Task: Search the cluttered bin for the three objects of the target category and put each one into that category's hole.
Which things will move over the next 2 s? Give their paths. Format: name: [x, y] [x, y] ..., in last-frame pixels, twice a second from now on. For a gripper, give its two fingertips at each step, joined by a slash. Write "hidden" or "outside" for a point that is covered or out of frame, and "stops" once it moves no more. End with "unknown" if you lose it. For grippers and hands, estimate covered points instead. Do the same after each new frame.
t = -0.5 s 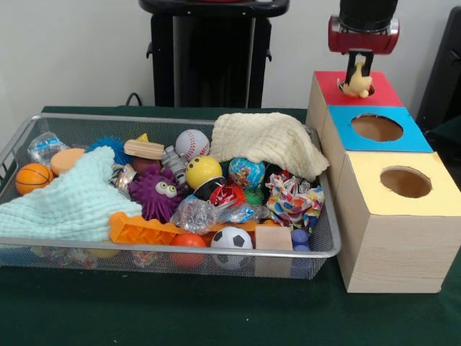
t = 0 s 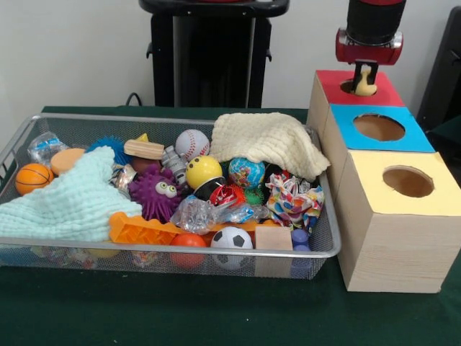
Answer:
gripper: [360, 93]/[359, 93] [362, 95]/[343, 93] [361, 94]/[342, 91] [346, 85]/[346, 85] [336, 70]/[336, 70]

